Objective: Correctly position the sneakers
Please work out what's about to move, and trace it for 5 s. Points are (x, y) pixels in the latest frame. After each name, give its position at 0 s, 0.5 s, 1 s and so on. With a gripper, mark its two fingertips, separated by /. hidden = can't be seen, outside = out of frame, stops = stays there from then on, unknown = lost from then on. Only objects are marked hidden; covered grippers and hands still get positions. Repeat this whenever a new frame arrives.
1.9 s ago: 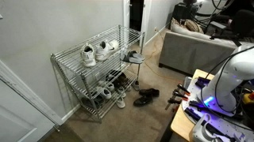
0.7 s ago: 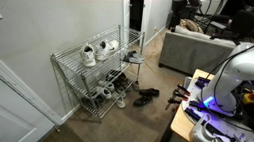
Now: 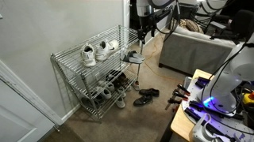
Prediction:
gripper: (153, 37)/(144, 43) (138, 40)/(127, 45) (136, 40)/(125, 44) (135, 41)/(124, 44) (125, 46)/(112, 47) (113, 47)/(101, 44) (113, 49)/(102, 45) (114, 52)/(104, 47) (114, 55)/(105, 50) (112, 54)/(107, 52) (108, 51)/(108, 51)

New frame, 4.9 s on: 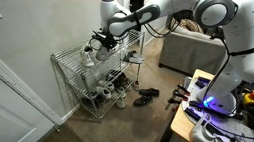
white sneaker with black swoosh: (108, 50) (108, 50) (110, 49) (112, 48) (113, 47) (114, 48) (113, 48) (111, 49) (110, 49) (108, 46) (108, 47)
gripper: (109, 51)/(108, 51) (109, 51)/(109, 51) (114, 47)/(113, 47) (114, 43)/(114, 44) (115, 42)/(114, 42) (122, 46)/(122, 46) (121, 46)/(121, 46) (112, 48)/(112, 48) (113, 47)/(113, 47) (115, 42)/(114, 42) (113, 43)/(113, 43)

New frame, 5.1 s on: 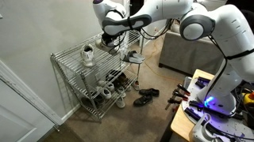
gripper: (113, 43)/(113, 43) (115, 42)/(112, 43) (114, 38)/(105, 40) (109, 37)/(97, 38) (108, 46)/(96, 48) (106, 50)/(94, 52) (100, 49)/(87, 49) (98, 53)/(85, 51) (100, 52)/(88, 51) stops

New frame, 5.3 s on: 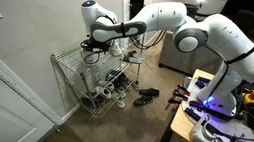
white sneaker with black swoosh: (88, 55) (89, 55) (91, 55) (93, 55) (97, 55) (101, 55) (100, 54) (98, 53) stops
gripper: (105, 53)/(93, 53) (106, 52)/(95, 54) (102, 54)/(96, 55) (98, 56)/(97, 57) (102, 54)/(101, 54) (107, 51)/(107, 52) (107, 50)/(106, 50) (105, 49)/(104, 50) (105, 49)/(105, 49) (107, 48)/(102, 50) (108, 44)/(98, 46)

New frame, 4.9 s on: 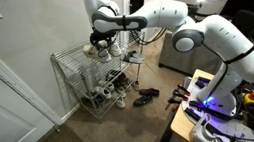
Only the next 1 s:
gripper: (108, 45)/(99, 47) (108, 38)/(96, 39) (112, 29)/(99, 31)

